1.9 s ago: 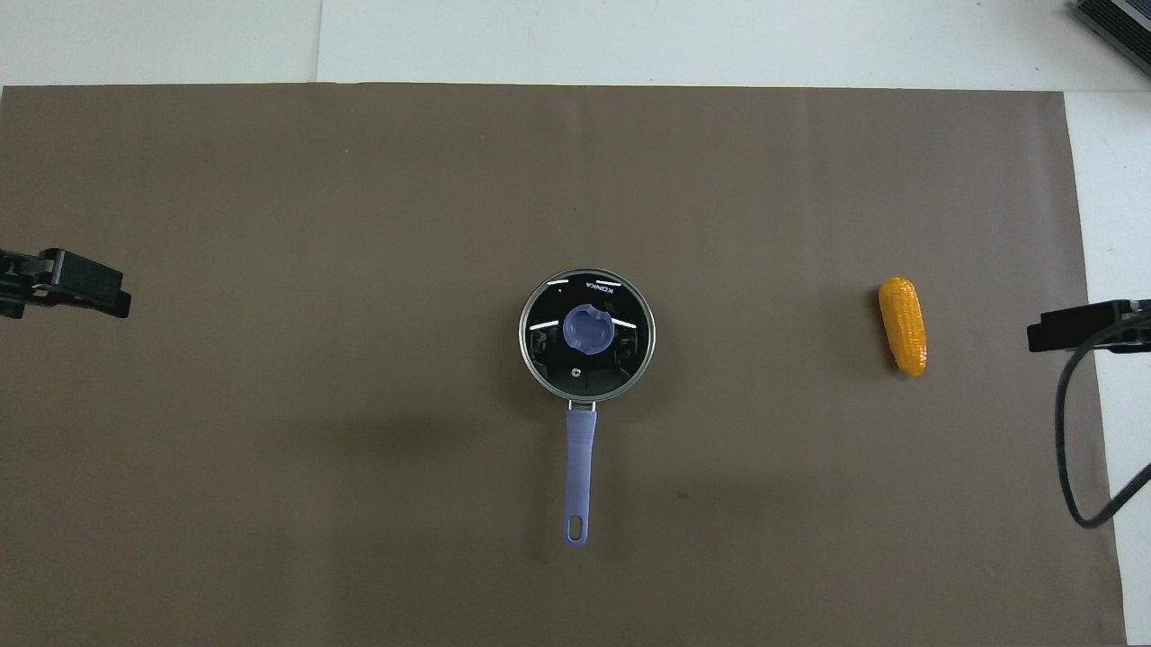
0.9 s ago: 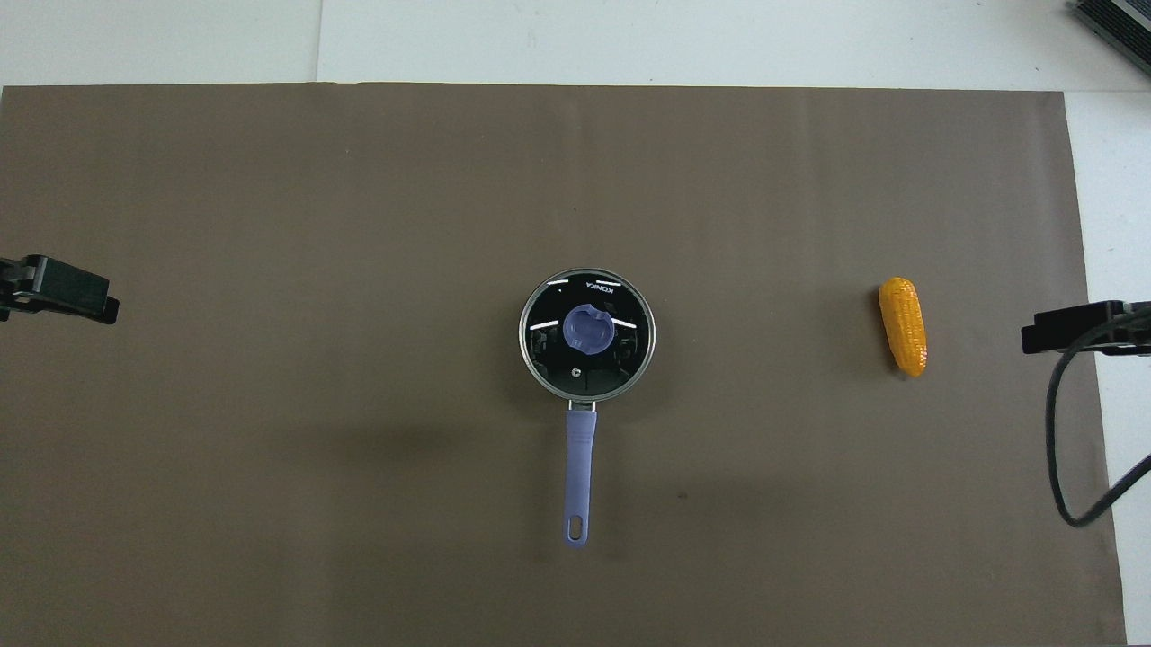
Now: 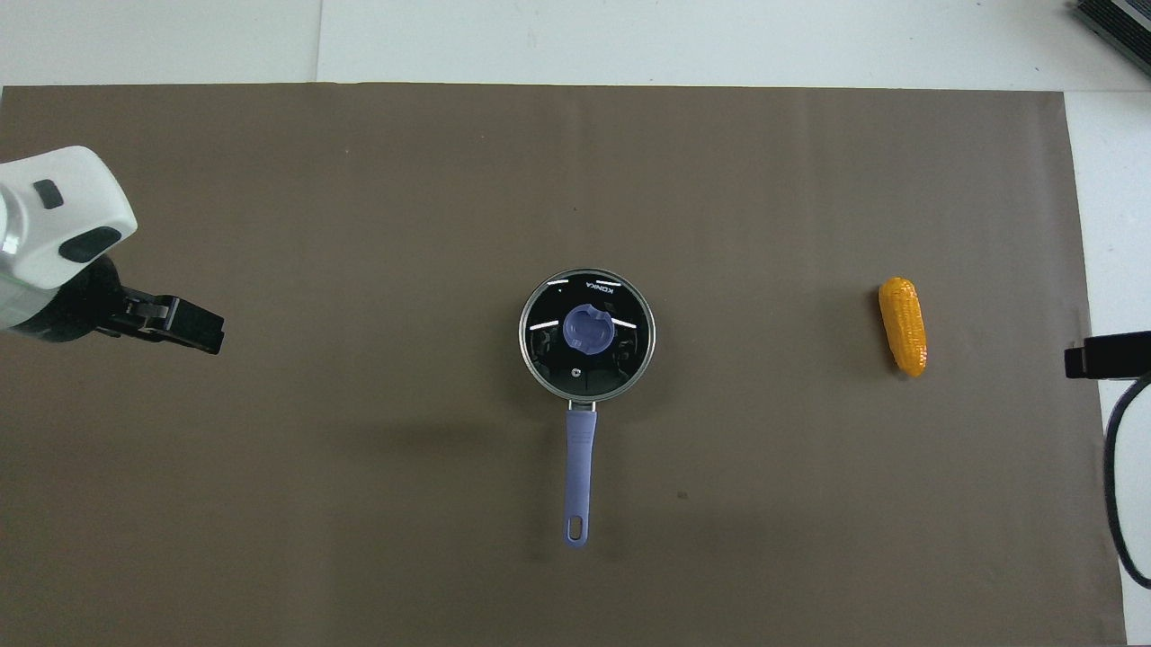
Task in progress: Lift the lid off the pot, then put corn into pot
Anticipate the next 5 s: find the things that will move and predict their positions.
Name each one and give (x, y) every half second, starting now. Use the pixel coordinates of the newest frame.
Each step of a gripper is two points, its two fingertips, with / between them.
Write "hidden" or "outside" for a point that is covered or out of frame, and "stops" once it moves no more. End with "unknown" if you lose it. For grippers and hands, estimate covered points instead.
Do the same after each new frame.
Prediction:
glass lid with blue knob: (586, 334) (586, 334) (586, 334) (586, 334) (586, 334) (586, 334) (586, 334) (586, 334) (586, 333) (581, 323) (491, 280)
yellow corn cob: (903, 325) (903, 325) (903, 325) (903, 325) (903, 325) (903, 325) (903, 325) (906, 321) (929, 308) (965, 303) (922, 308)
robot's left gripper: (207, 340)/(114, 326) (335, 356)/(250, 336) (460, 358)/(378, 348) (567, 340)/(493, 341) (617, 320)/(546, 327) (621, 325)/(552, 335) (615, 333)/(552, 342) (616, 329)/(554, 338) (610, 329)/(563, 337) (602, 310)/(553, 320) (492, 255)/(442, 272)
robot's right gripper: outside/(1075, 363) outside/(1079, 364) (1137, 348)/(1033, 346) (1019, 286)/(940, 285) (958, 275)/(891, 276) (937, 306)/(877, 312) (928, 300)/(872, 310) (905, 300)/(880, 306) (927, 279)/(900, 285) (972, 278)/(942, 284) (944, 274)/(912, 280)

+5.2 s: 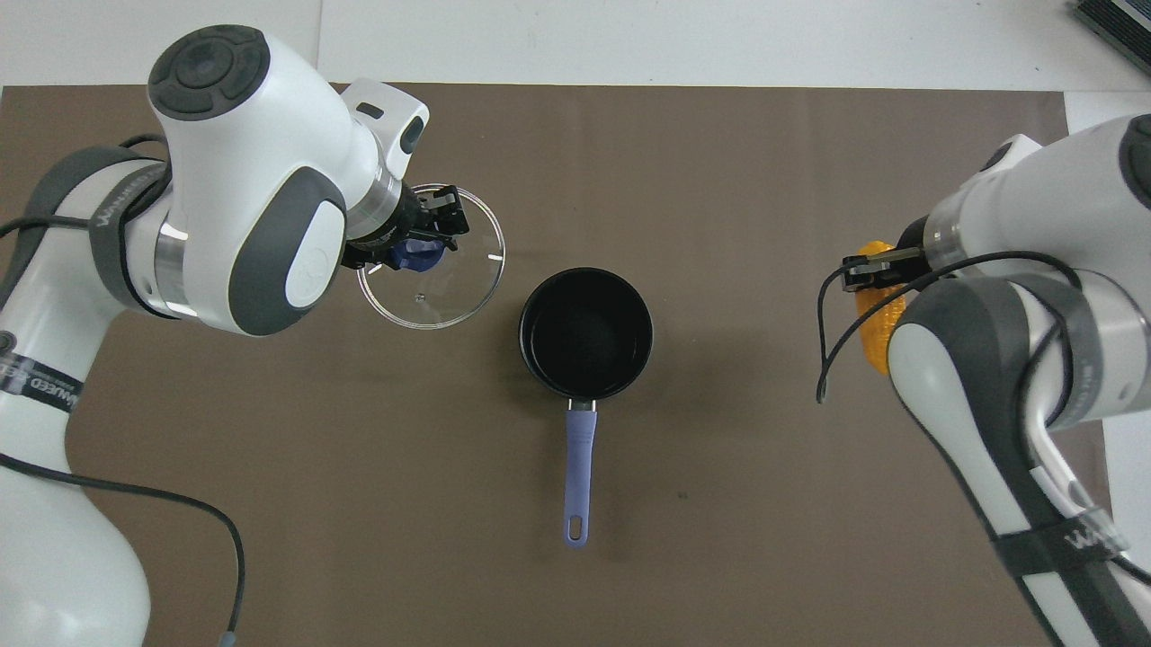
glass lid with blue knob: (432, 255) (372, 245) (270, 254) (192, 307) (197, 328) stops
yellow corn cob: (883, 309) (769, 316) (640, 326) (588, 334) stops
robot's left gripper: (450, 242)/(400, 259) (336, 229)/(286, 243) (232, 260)/(183, 269) (193, 296)/(148, 303) (205, 318)/(161, 324) (213, 321)/(152, 326) (227, 295)/(161, 299) (272, 274)/(202, 278) (263, 289)/(184, 288) (188, 308)/(99, 304) (147, 332)/(52, 331)
robot's right gripper: (886, 278)/(853, 282) (710, 301)/(677, 299) (602, 299)/(572, 295) (600, 313)/(572, 311) (597, 323)/(569, 321) (601, 322)/(570, 322) (621, 311)/(556, 311) (730, 281)/(650, 278) (919, 260)/(826, 257) (1115, 296)/(1008, 294) (1137, 333)/(1029, 330)

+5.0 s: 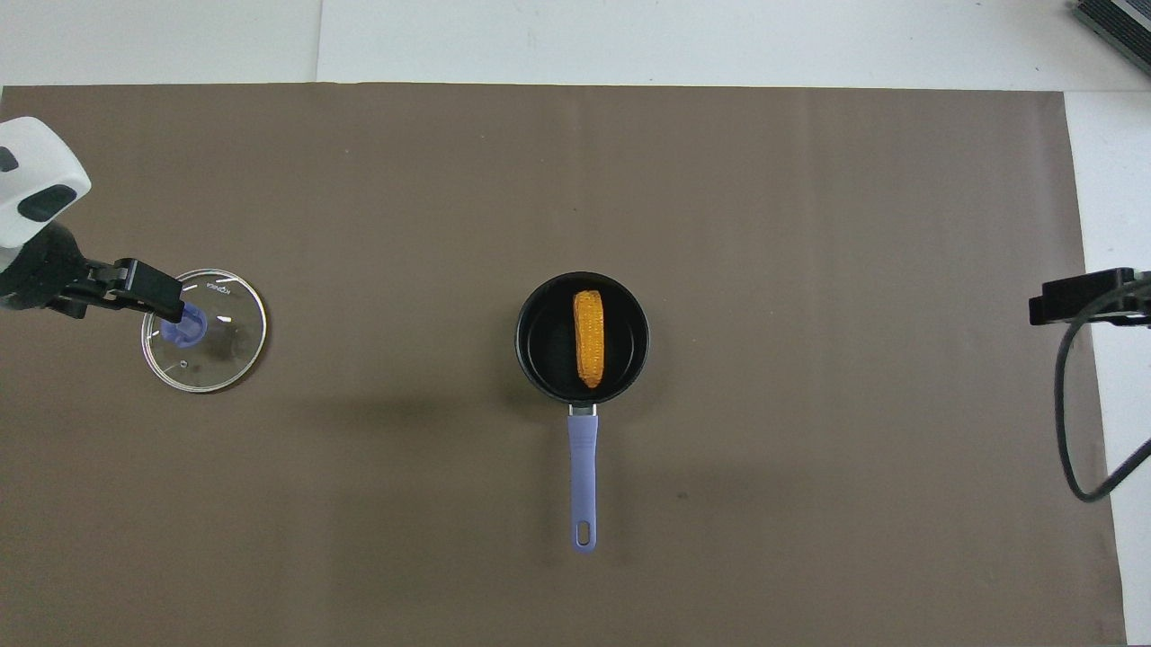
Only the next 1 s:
robot's left gripper: (147, 332)/(52, 331) (134, 329)/(36, 326) (119, 322)/(18, 316)

